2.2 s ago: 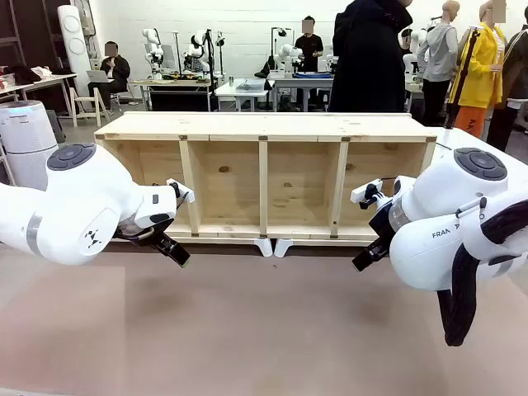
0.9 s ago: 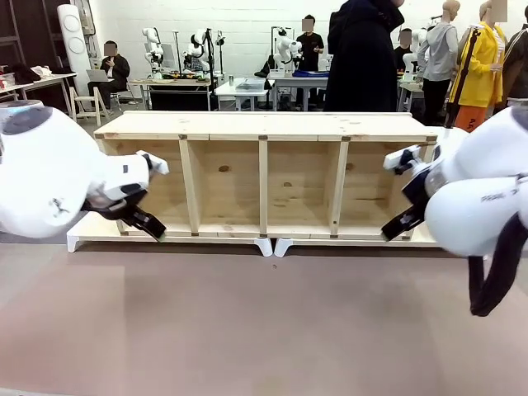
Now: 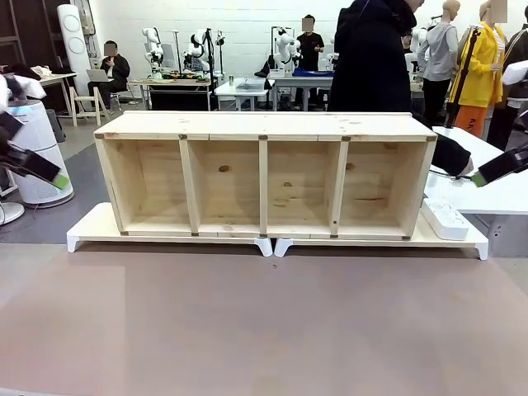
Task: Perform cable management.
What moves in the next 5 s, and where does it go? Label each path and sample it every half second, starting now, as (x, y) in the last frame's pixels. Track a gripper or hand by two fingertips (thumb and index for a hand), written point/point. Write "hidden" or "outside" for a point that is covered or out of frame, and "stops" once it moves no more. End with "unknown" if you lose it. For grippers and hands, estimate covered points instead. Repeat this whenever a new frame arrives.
black power cable with plug: (450, 176) (452, 176) (454, 176) (455, 177) hidden hidden hidden hidden hidden (201, 246) (197, 254)
hand on the right: (460, 174)/(466, 173) (443, 147)/(446, 149) (426, 120)/(427, 126) (400, 98)/(400, 106) (344, 95)/(344, 102) (288, 92)/(289, 99) outside outside outside outside outside
robot's left gripper: (65, 186)/(31, 173) (13, 168)/outside stops
robot's right gripper: (517, 167)/(475, 182) outside/(504, 172) stops

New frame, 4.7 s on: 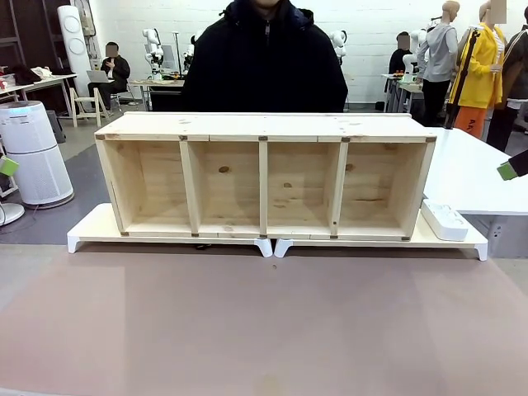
black power cable with plug: (201, 246) (194, 259) (187, 273) (180, 289) (181, 298) stops
robot's right gripper: outside/(504, 172) outside/(504, 172) outside/(504, 172) outside/(504, 172) outside/(504, 172) outside/(504, 172) (526, 151)/(482, 172) (433, 141)/(400, 167) (344, 160)/(314, 186) (295, 183)/(266, 206) (263, 202)/(234, 227)

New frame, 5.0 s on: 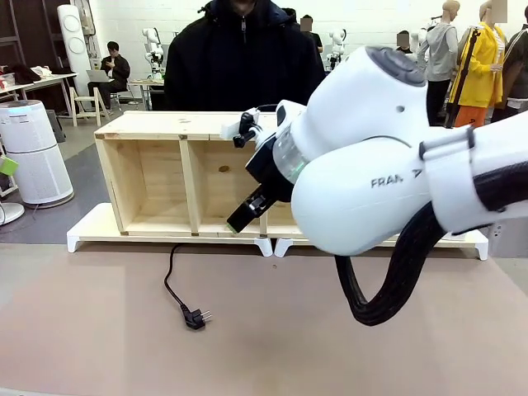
robot's right gripper: (263, 202)/(234, 227) (248, 222)/(219, 252) (240, 226)/(210, 256) (239, 227)/(209, 258) (231, 231)/(202, 261) (201, 252)/(171, 283) (188, 280)/(156, 309) (189, 294)/(158, 321) (198, 304)/(167, 331) (189, 302)/(170, 318) (184, 312)/(181, 315)

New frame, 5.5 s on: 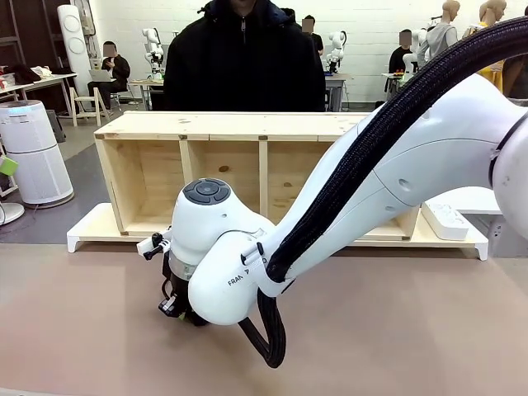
black power cable with plug: (179, 297) (179, 297) (178, 297) (182, 300) (212, 312) (253, 319) (269, 317) (272, 318) (272, 318) (298, 314) (322, 290)
robot's right gripper: (186, 312)/(181, 316) (186, 311)/(181, 315) (186, 311)/(181, 315) (187, 314)/(182, 318) (227, 334)/(222, 338) (277, 350)/(271, 354) (292, 344)/(286, 346) (293, 345)/(286, 348) (294, 345)/(288, 347) (319, 344)/(313, 346) (350, 316)/(343, 316)

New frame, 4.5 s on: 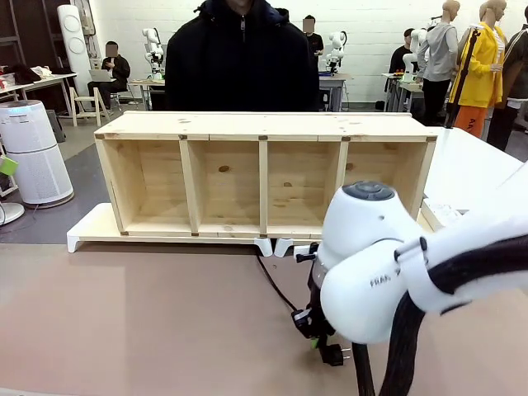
black power cable with plug: (298, 314) (322, 290) (326, 278) (329, 282) (354, 276) (376, 274) (382, 259) (385, 246) (384, 234) (380, 228) (379, 228)
robot's right gripper: (319, 344)/(313, 346) (350, 316)/(343, 316) (360, 298)/(354, 297) (365, 302)/(359, 302) (421, 295)/(414, 294) (480, 293)/(473, 292) (495, 273)/(488, 272) (486, 243)/(480, 242) (494, 219)/(487, 218) (468, 189)/(462, 189) (464, 187)/(458, 186)

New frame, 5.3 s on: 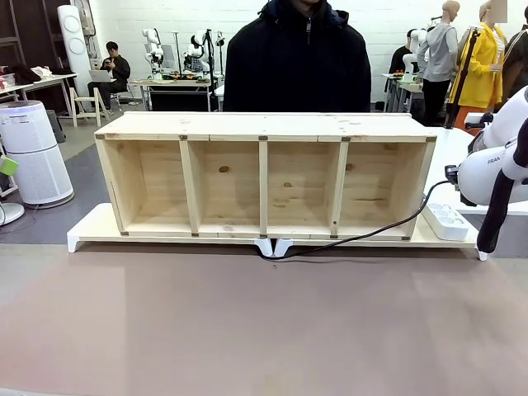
black power cable with plug: (379, 228) (379, 228) (379, 228) (379, 228) (379, 228) (380, 231) (382, 233) (379, 235) (375, 237) (370, 237) (370, 232)
hand on the right: outside outside outside (465, 156)/(456, 172) (447, 172)/(451, 183) (442, 179)/(450, 188) (441, 182)/(450, 191) (440, 181)/(450, 189) (438, 179)/(448, 185) (437, 174)/(442, 180) (445, 179)/(454, 188)
robot's right gripper: (464, 188)/(458, 188) (464, 188)/(458, 188) (464, 188)/(458, 188) (464, 188)/(458, 188) (464, 188)/(458, 188) (467, 188)/(456, 188) (476, 186)/(448, 185) (481, 183)/(447, 181) stops

